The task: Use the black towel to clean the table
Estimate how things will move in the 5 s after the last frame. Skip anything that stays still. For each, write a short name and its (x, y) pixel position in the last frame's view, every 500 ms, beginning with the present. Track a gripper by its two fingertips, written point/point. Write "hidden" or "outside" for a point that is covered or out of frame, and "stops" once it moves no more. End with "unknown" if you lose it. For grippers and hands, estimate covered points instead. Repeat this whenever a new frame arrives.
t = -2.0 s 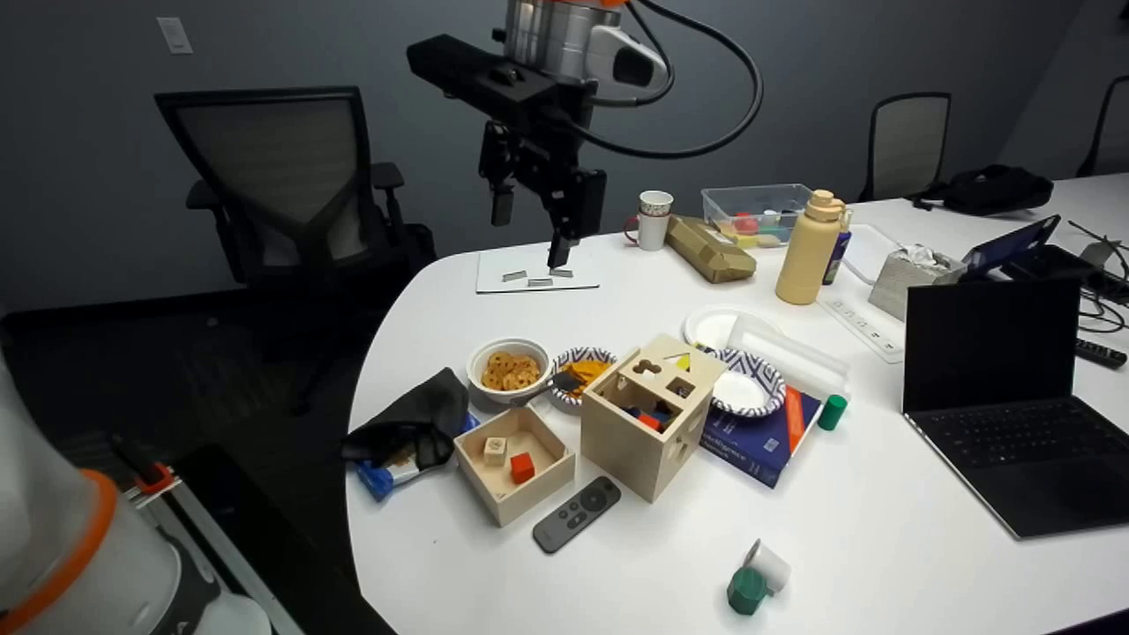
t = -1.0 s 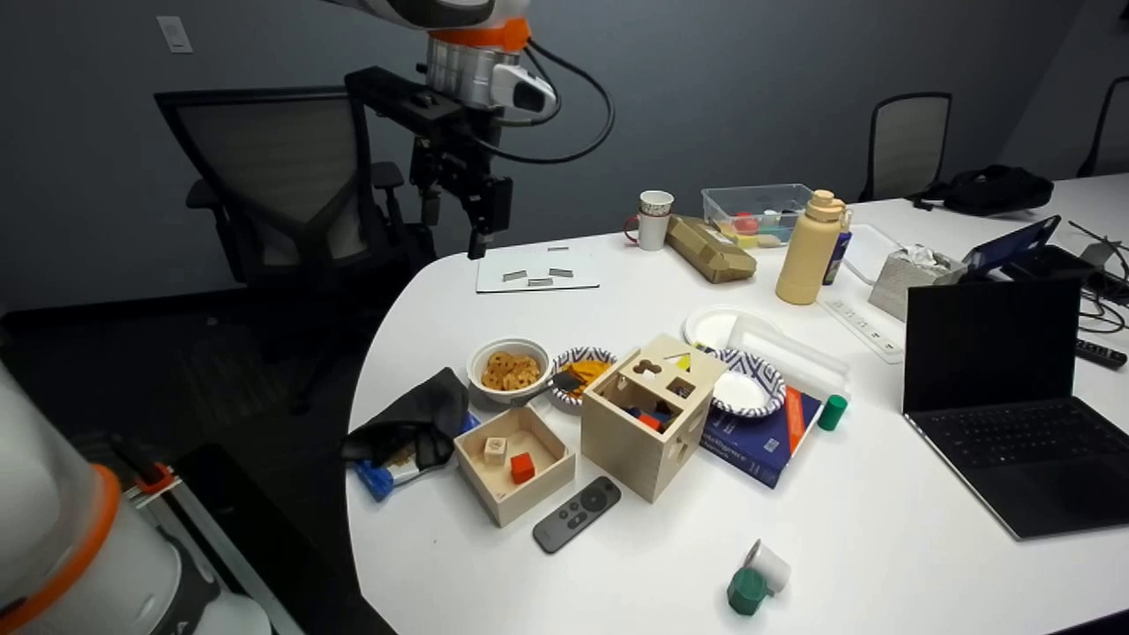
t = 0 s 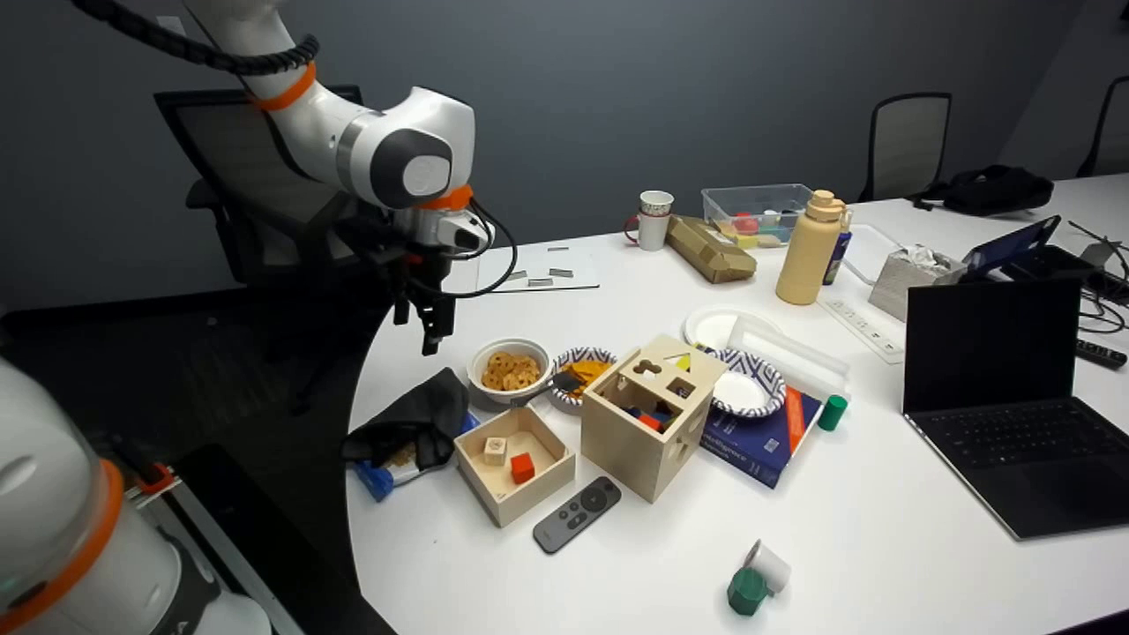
black towel: (413, 420) (413, 420) (413, 422) (413, 425) (419, 419) (431, 383) (465, 352) (516, 412) (537, 437) (540, 442) (561, 472)
gripper: (430, 353)/(402, 325) (431, 388)/(406, 359) (438, 409)/(414, 379) (436, 414)/(424, 398) (438, 403)/(436, 400) (438, 357)/(436, 354) (483, 329)/(481, 327) (536, 388)/(534, 385) (553, 423)/(553, 420) (553, 420)/(552, 416) (582, 437)/(581, 433)

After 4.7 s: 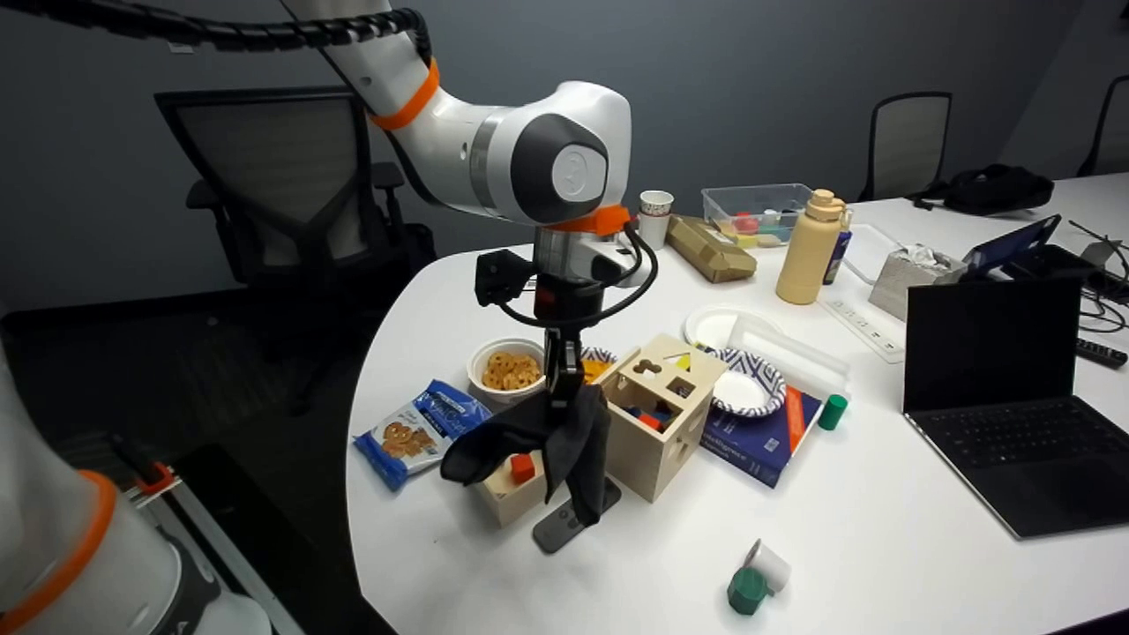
black towel: (542, 443) (570, 487) (582, 533) (580, 579) (595, 596) (622, 590) (636, 583) (608, 584) (584, 611) (617, 618) (639, 595)
gripper: (556, 423)/(555, 419) (592, 455)/(591, 450) (602, 507)/(601, 501) (603, 556)/(602, 550) (624, 603)/(624, 596) (663, 592)/(664, 585) (651, 559)/(651, 553) (620, 562)/(620, 556) (600, 612)/(601, 605) (641, 624)/(642, 616) (666, 586)/(667, 580)

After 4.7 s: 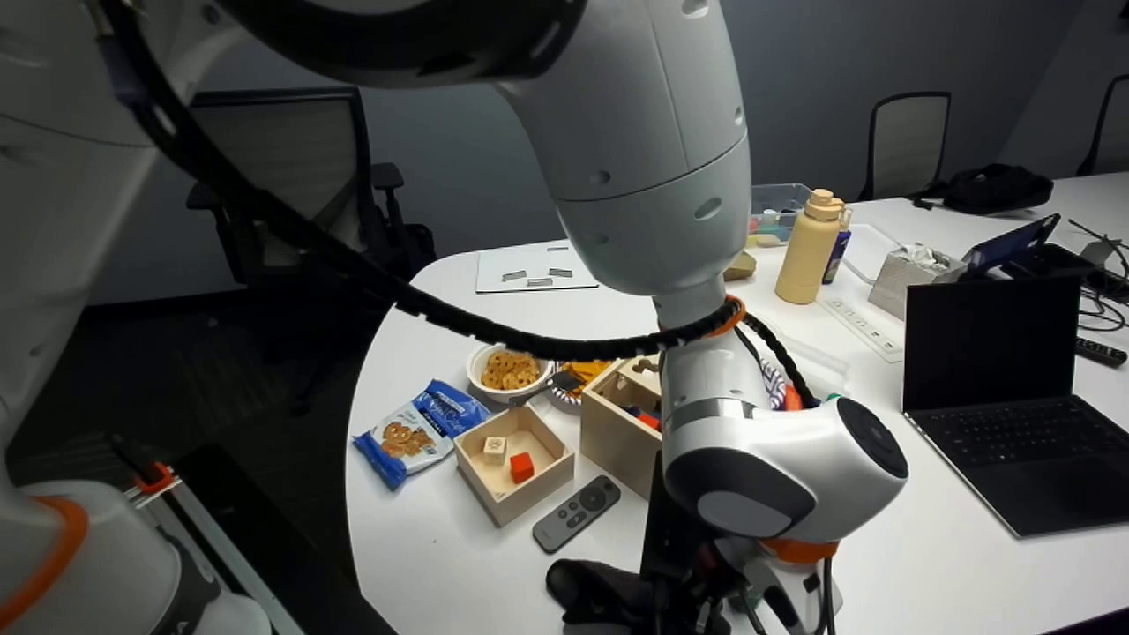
black towel: (640, 612) (637, 581) (594, 591) (558, 613) (596, 628) (633, 608) (624, 586) (601, 573) (573, 596) (588, 621) (539, 573)
gripper: (661, 609)/(661, 602) (656, 565)/(656, 558) (611, 554)/(611, 548) (579, 598)/(580, 591) (621, 622)/(622, 615) (656, 602)/(657, 595) (645, 563)/(646, 556) (614, 556)/(614, 549) (590, 587)/(591, 581) (613, 627)/(614, 620) (573, 576)/(573, 569)

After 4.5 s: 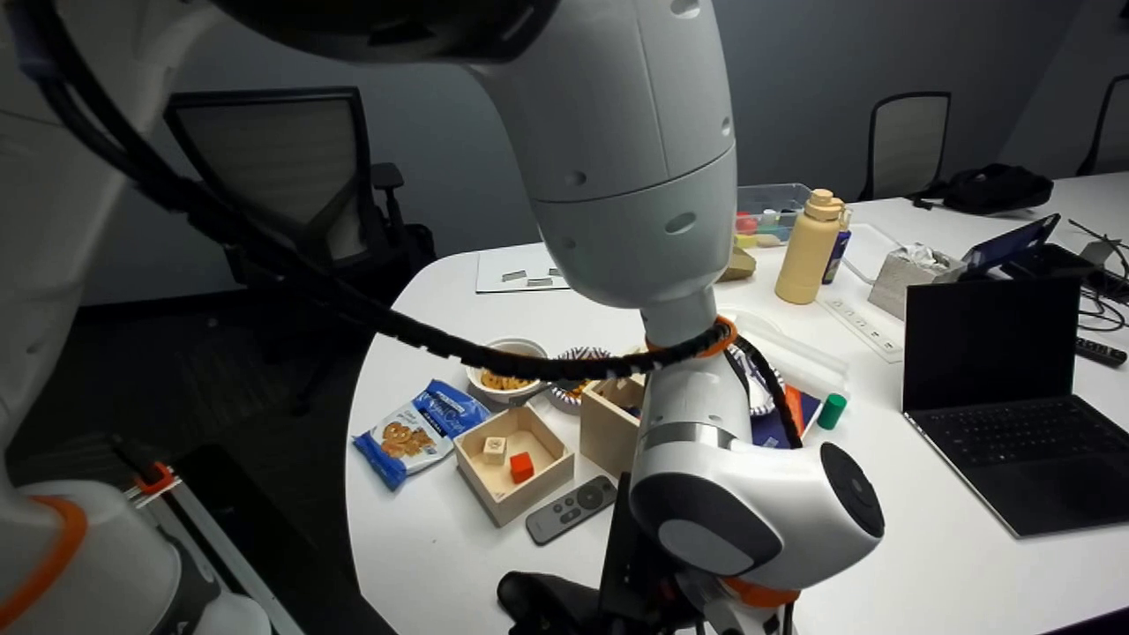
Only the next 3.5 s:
black towel: (589, 623) (535, 569) (481, 516) (432, 470) (404, 454) (405, 442) (413, 434) (415, 436)
gripper: (612, 627)/(613, 619) (569, 570)/(569, 562) (498, 492)/(497, 487) (440, 443)/(437, 439) (406, 426)/(401, 424) (406, 412)/(401, 411) (417, 402)/(411, 401) (436, 399)/(400, 391)

